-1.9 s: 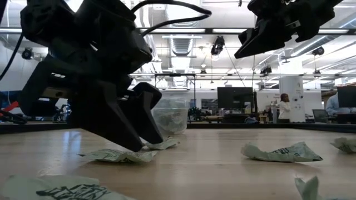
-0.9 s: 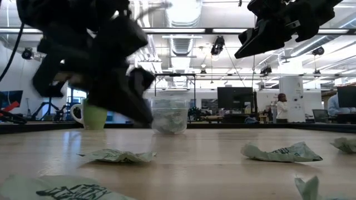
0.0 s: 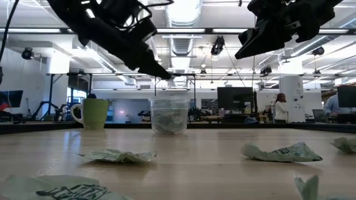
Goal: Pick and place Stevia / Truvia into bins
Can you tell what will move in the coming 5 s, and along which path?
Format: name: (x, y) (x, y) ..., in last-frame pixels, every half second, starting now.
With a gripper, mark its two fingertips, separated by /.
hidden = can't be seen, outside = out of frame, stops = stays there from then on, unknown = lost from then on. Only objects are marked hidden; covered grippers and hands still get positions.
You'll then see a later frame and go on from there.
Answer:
small green sweetener packet: (169, 79) (169, 92) (169, 100) (169, 108) (169, 113) stops
small green sweetener packet: (346, 145) (346, 145) (346, 145) (346, 145) (345, 144) (344, 143) (343, 143) (318, 120) (265, 88) (200, 59) (180, 62)
robot's left gripper: (167, 76)/(167, 76) (168, 88)/(168, 88) (166, 91)/(166, 92) (166, 72)/(166, 71) (155, 58)/(150, 55) (156, 60)/(152, 57) (157, 58)/(153, 56) (157, 59)/(153, 56) (157, 59)/(153, 57) (149, 68)/(144, 67) (133, 79)/(127, 77)
robot's right gripper: (239, 57)/(237, 58) (239, 57)/(237, 58) (239, 57)/(237, 58) (244, 61)/(241, 62) (291, 86)/(282, 90) (355, 122)/(343, 124) outside/(349, 150) (343, 149)/(343, 149) (253, 85)/(253, 85) (206, 69)/(206, 69) (187, 64)/(187, 64)

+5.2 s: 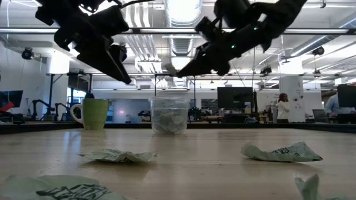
small green sweetener packet: (171, 69) (164, 92) (167, 108) stops
small green sweetener packet: (117, 156) (117, 156) (117, 156) (117, 156) (117, 156) (117, 156) (117, 156) (104, 153) (86, 149) (85, 153) (85, 161)
robot's left gripper: (128, 81)/(122, 78) (123, 82)/(118, 79) (126, 81)/(121, 78) (132, 78)/(121, 72) (132, 104)/(114, 95) (122, 139)/(98, 129) (122, 143)/(96, 141) (114, 155)/(94, 156) (103, 157)/(100, 157) (107, 155)/(104, 155) (125, 144)/(109, 144)
robot's right gripper: (179, 75)/(179, 75) (173, 95)/(173, 95) (176, 91)/(175, 89) (215, 69)/(207, 71) (262, 77)/(254, 80) (285, 73)/(275, 77) (284, 69)/(276, 73) stops

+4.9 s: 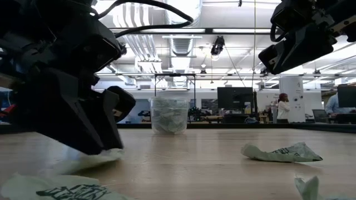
small green sweetener packet: (85, 161) (86, 162) (86, 162) (89, 162) (103, 152) (132, 128) (156, 104) (172, 86) (171, 91) (170, 97) (169, 101)
robot's left gripper: (120, 149)/(106, 149) (124, 129)/(102, 124) (121, 134)/(97, 132) (119, 154)/(94, 157) (117, 164)/(103, 166) (126, 144)/(125, 145) (166, 72)/(166, 72) (168, 83)/(168, 83) (165, 86)/(167, 90) (151, 59)/(154, 61) (146, 51)/(148, 53)
robot's right gripper: (282, 69)/(276, 72) (282, 69)/(277, 72) (282, 69)/(277, 72) (282, 70)/(277, 72) (283, 72)/(278, 74) (283, 72)/(278, 74) (283, 72)/(278, 74) (283, 73)/(278, 75) (283, 73)/(278, 75) (297, 91)/(293, 93) (342, 107)/(336, 110)

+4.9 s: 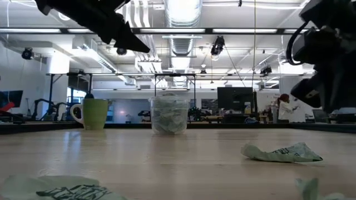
small green sweetener packet: hidden hidden hidden hidden hidden (292, 90) (222, 56) (185, 68) (169, 86) (171, 102) (173, 103)
robot's left gripper: (145, 49)/(147, 50) (146, 52)/(148, 54) (147, 51)/(149, 53) (147, 53)/(149, 54) (146, 53)/(148, 55) (146, 53)/(148, 55) (139, 52)/(141, 55) (115, 57)/(113, 54) (107, 63)/(103, 59) (107, 64)/(102, 60) (106, 66)/(101, 63)
robot's right gripper: (334, 109)/(328, 112) outside outside outside outside (274, 81)/(274, 81) (216, 42)/(216, 42) (178, 63)/(178, 63) (163, 83)/(163, 83) (165, 102)/(165, 102) (168, 107)/(168, 107)

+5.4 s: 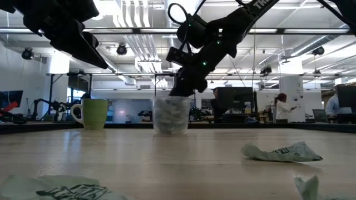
small green sweetener packet: (281, 153) (281, 153) (281, 153) (281, 153) (281, 153) (281, 153) (277, 152) (277, 157) (277, 157) (268, 157) (251, 131)
robot's left gripper: (106, 66)/(101, 63) (104, 69)/(99, 66) (89, 72)/(72, 61) (69, 79)/(19, 54) (151, 96)/(134, 93) (127, 83)/(111, 75) (124, 84)/(108, 79) (114, 102)/(98, 100) stops
robot's right gripper: (167, 103)/(167, 102) (175, 77)/(173, 78) (238, 54)/(225, 62) (286, 48)/(269, 58) (301, 59)/(282, 69) (301, 118)/(277, 122) (293, 152)/(277, 151) (270, 148)/(270, 148) (279, 118)/(260, 121) (280, 164)/(252, 161) (255, 135)/(254, 135)

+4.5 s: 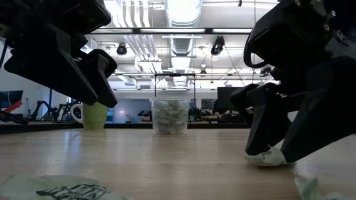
small green sweetener packet: (268, 157) (251, 131) (175, 59) (164, 76) (163, 77) (171, 102) stops
robot's left gripper: (114, 102)/(99, 99) (114, 102)/(98, 99) (113, 101)/(97, 98) (112, 101)/(96, 98) (109, 102)/(93, 98) (109, 101)/(92, 97) (21, 104)/outside outside outside outside outside
robot's right gripper: (280, 164)/(252, 161) (255, 135)/(254, 135) (182, 64)/(182, 63) (168, 76)/(168, 76) (167, 78)/(169, 78) (171, 79)/(173, 80) (201, 70)/(194, 78) (255, 54)/(234, 69) (271, 38)/(248, 54) (272, 39)/(251, 54) (281, 42)/(259, 56)

